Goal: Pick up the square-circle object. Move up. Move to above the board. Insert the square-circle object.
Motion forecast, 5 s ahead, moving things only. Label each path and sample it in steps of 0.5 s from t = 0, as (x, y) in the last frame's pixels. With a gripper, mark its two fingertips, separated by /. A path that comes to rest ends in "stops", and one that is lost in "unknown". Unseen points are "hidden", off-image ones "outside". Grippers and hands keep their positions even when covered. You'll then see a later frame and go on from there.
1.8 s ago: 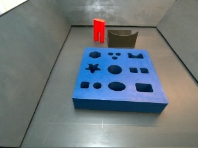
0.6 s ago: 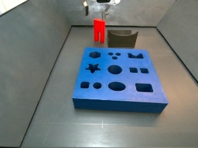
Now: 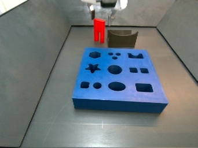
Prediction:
red square-circle peg: (99, 30) (99, 30) (99, 30) (98, 29) (98, 29) (98, 29) (98, 20) (96, 10) (94, 2) hidden hidden
gripper: (110, 24)/(95, 20) (108, 29)/(94, 24) (107, 30)/(93, 26) (103, 29)/(96, 27) (103, 29)/(97, 27) (103, 28)/(96, 26) (103, 20)/(96, 18) (102, 9)/(94, 7) outside outside outside

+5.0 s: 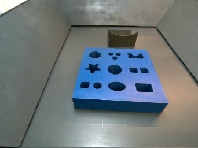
red square-circle peg: hidden hidden hidden hidden (93, 6) (94, 24) (98, 40) (95, 52) (89, 61) (87, 65) (90, 65)
gripper: outside outside outside outside outside (107, 25)/(86, 24) (110, 38)/(91, 38) (106, 52)/(88, 51) (99, 60)/(82, 59) (96, 63)/(80, 62) (100, 63)/(84, 62)

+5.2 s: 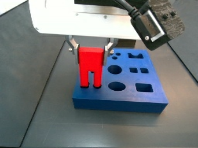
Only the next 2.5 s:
red square-circle peg: (91, 66) (90, 68) (89, 73) (89, 81) (92, 85) (94, 85)
gripper: (100, 63)/(85, 63) (99, 66)/(84, 65) (98, 70)/(83, 69) (97, 79)/(83, 78) (101, 83)/(87, 82) (103, 83)/(88, 82)

